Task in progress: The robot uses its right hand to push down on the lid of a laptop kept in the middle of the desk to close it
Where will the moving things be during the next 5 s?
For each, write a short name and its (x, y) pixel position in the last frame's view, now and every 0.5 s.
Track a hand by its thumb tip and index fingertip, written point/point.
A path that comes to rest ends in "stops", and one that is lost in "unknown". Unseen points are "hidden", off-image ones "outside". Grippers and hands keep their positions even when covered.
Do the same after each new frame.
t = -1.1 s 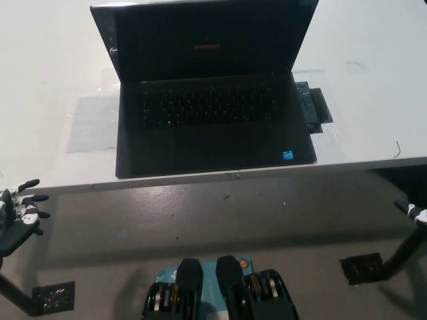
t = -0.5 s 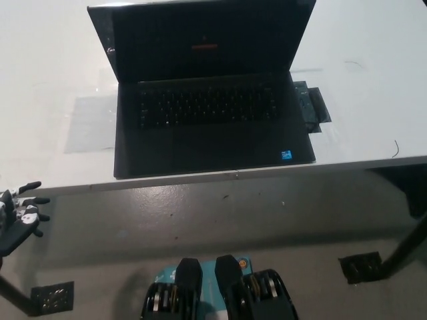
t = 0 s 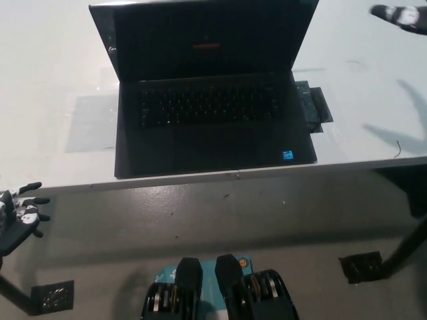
grey Dell laptop: (209, 85) (209, 85) (209, 85) (209, 85) (210, 86) (210, 92) (212, 113) (212, 122) stops
left robot hand: (29, 202)/(41, 185) (31, 200)/(43, 181) (35, 198)/(46, 179) (38, 194)/(50, 175) (42, 189)/(53, 170) (42, 183)/(55, 165) (43, 181)/(56, 163) (41, 178)/(54, 159) (38, 176)/(51, 157) (36, 177)/(49, 158) (34, 179)/(49, 162)
right robot hand: (370, 10)/(410, 0) (283, 10)/(309, 0) (222, 43)/(234, 0) (222, 50)/(227, 0) (230, 53)/(234, 0) (229, 67)/(236, 2) (234, 101)/(247, 18) (252, 141)/(272, 74) (268, 175)/(294, 123) (287, 166)/(316, 108) (355, 153)/(398, 82)

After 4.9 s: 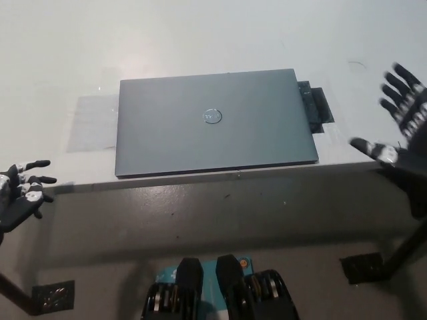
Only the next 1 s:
right robot hand: (350, 141)/(394, 65) (373, 202)/(412, 150) (380, 216)/(417, 171)

